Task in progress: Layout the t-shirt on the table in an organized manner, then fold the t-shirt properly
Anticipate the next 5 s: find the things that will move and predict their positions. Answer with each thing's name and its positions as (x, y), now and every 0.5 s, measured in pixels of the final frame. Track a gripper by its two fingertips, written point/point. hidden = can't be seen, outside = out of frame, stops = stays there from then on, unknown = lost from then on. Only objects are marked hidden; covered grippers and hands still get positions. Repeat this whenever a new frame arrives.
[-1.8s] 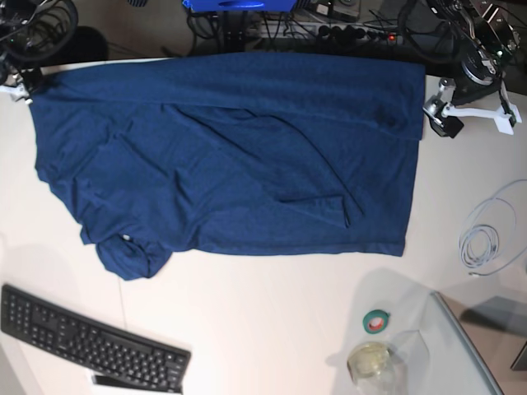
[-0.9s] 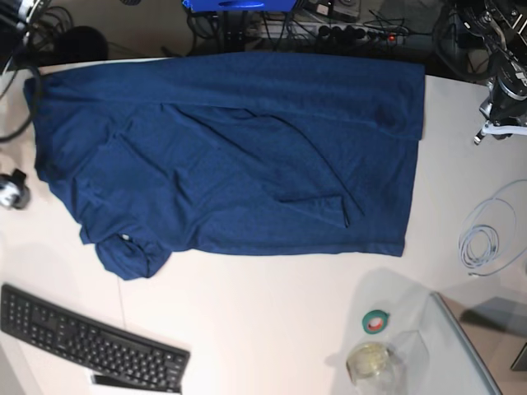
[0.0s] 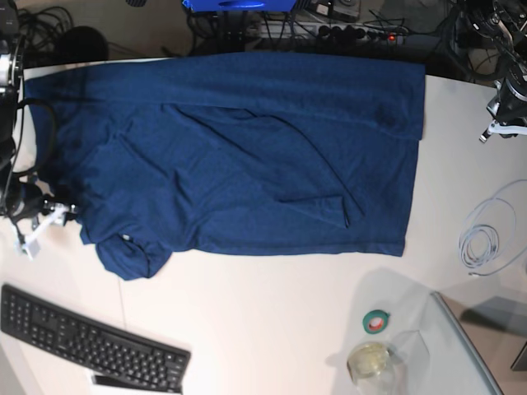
robot's left gripper: (502, 132)/(502, 132) (501, 132)/(501, 132) (495, 123)/(495, 123) (495, 124)/(495, 124) (495, 123)/(495, 123) (446, 138)/(446, 138) (414, 131)/(414, 131) (415, 135)/(415, 135) (423, 141)/(423, 141) (434, 141)/(434, 141) (449, 142)/(449, 142)
robot's right gripper: (74, 221)/(55, 216) (55, 200)/(42, 197) (47, 207)/(34, 204) (62, 201)/(49, 197) (63, 205)/(51, 202) (65, 197)/(53, 193) (59, 195)/(57, 194) (47, 195)/(45, 194) (51, 225)/(33, 219) (80, 221)/(63, 217) (62, 224)/(62, 224)

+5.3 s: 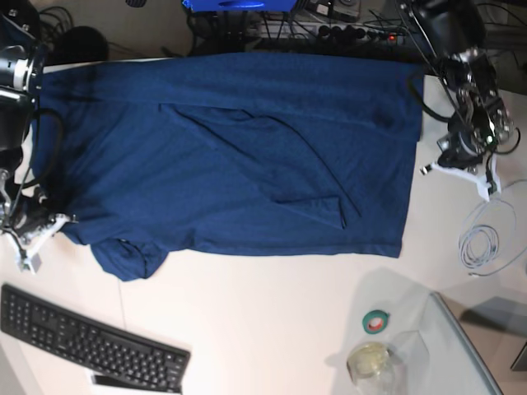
dark blue t-shirt: (225, 156) (225, 156) (224, 156) (224, 157) (224, 157) (224, 157) (225, 159) (222, 163) (221, 161) (218, 156) (213, 150)
robot's left gripper: (449, 163)/(449, 163) (444, 218)/(403, 236) (423, 238)/(387, 246) (420, 257)/(383, 265) (412, 249)/(375, 255) (396, 248)/(386, 250) (403, 246)/(402, 247) (390, 249)/(389, 249) (402, 241)/(401, 242) (415, 220)/(413, 220) (409, 186)/(407, 186)
robot's right gripper: (59, 230)/(58, 230) (59, 228)/(58, 228) (58, 228)/(58, 228) (59, 229)/(58, 229) (59, 230)/(58, 230) (59, 230)/(58, 230) (59, 230)/(59, 230) (53, 246)/(52, 246) (53, 238)/(53, 238) (60, 236)/(60, 236) (60, 228)/(59, 228)

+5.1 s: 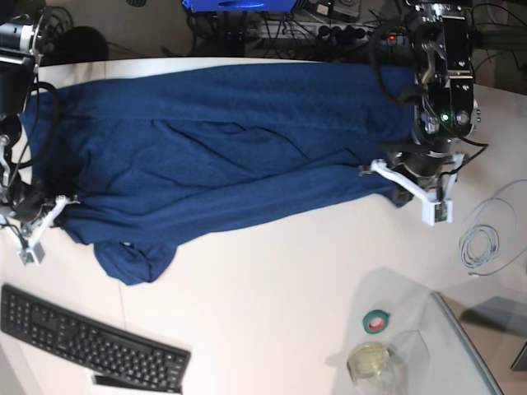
dark blue t-shirt: (212, 149) (211, 146) (209, 143) (209, 140) (209, 138) (210, 136) stops
robot's left gripper: (397, 195)/(396, 195) (408, 178)/(407, 178) (417, 163)/(416, 163) (423, 166)/(422, 166) (430, 172)/(429, 172) (411, 175)/(409, 175) (413, 182)/(412, 182) (403, 162)/(401, 162) (408, 138)/(407, 138) (408, 138)/(406, 138) (408, 155)/(401, 153)
robot's right gripper: (61, 227)/(60, 227) (58, 225)/(57, 225) (56, 220)/(56, 220) (46, 210)/(45, 210) (50, 185)/(49, 185) (45, 186)/(45, 186) (46, 175)/(46, 175) (51, 165)/(50, 165) (51, 165)/(50, 165) (52, 164)/(51, 164) (40, 195)/(19, 192)

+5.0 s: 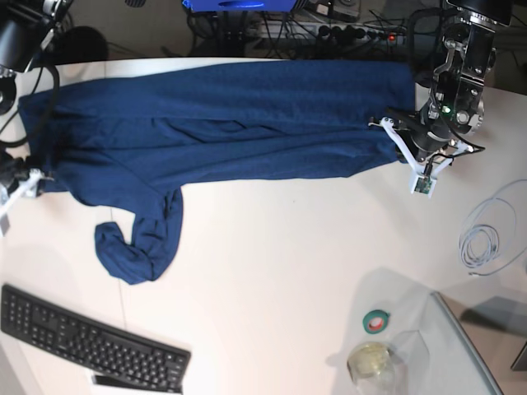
robot's left gripper: (408, 155)/(401, 153) (470, 160)/(426, 157) (523, 130)/(483, 141) (519, 131)/(479, 143) (450, 147)/(404, 146) (395, 166)/(347, 156) (466, 159)/(423, 163) (474, 144)/(433, 148) (525, 136)/(491, 152) outside outside/(523, 107)
robot's right gripper: (40, 195)/(19, 192) (111, 244)/(89, 248) (117, 247)/(97, 246) (95, 273)/(93, 273) (44, 326)/(42, 326) (46, 308)/(44, 308) (179, 186)/(177, 186) (297, 139)/(296, 140) (327, 117)/(326, 118) (337, 128)/(336, 129) (376, 108)/(375, 110)

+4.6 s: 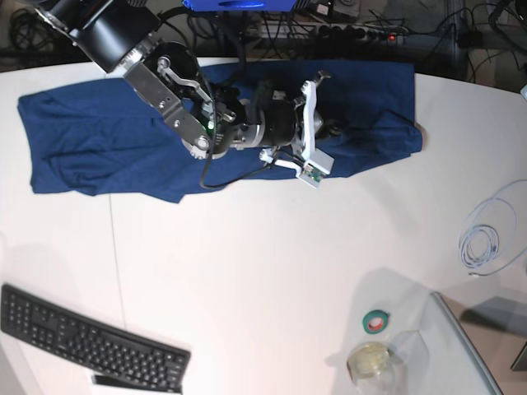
robot's left gripper: outside outside/(520, 107) outside/(516, 110) outside/(516, 111) outside/(517, 112) outside/(516, 109) outside/(514, 107) outside/(514, 109) outside/(514, 109) outside/(514, 110) outside/(514, 118)
robot's right gripper: (345, 131)/(344, 132) (378, 103)/(377, 105) (391, 117)/(389, 119) (328, 169)/(296, 197) (128, 192)/(103, 186) (170, 218)/(143, 223) (180, 219)/(153, 223) (169, 213)/(163, 214) (167, 206)/(165, 206) (161, 147)/(159, 147) (156, 126)/(153, 127)

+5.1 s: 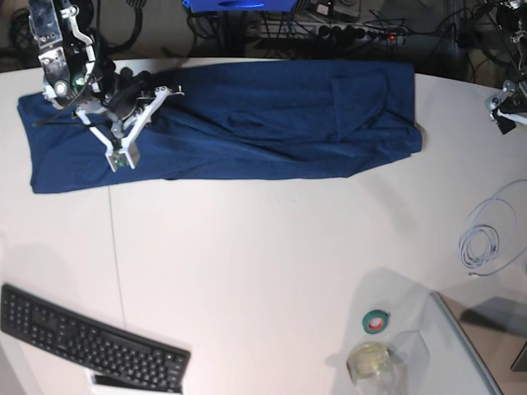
dark blue t-shirt: (215, 124) (215, 124) (215, 124) (215, 124) (215, 124) (215, 124) (218, 125) (231, 129) (232, 131) (216, 132) (206, 132)
robot's left gripper: outside/(505, 120) (492, 128)/(454, 131) (435, 140)/(435, 140) (440, 132)/(405, 134) (401, 140)/(365, 134) (393, 131)/(365, 123) (379, 128)/(361, 121) (376, 141)/(373, 140) (397, 158)/(394, 156) (340, 137)/(337, 133) (298, 142)/(295, 139)
robot's right gripper: (153, 126)/(151, 126) (133, 139)/(105, 139) (95, 144)/(68, 138) (97, 134)/(70, 129) (135, 126)/(107, 125) (134, 127)/(106, 126) (133, 128)/(105, 126) (134, 129)/(106, 127) (132, 132)/(104, 130) stops

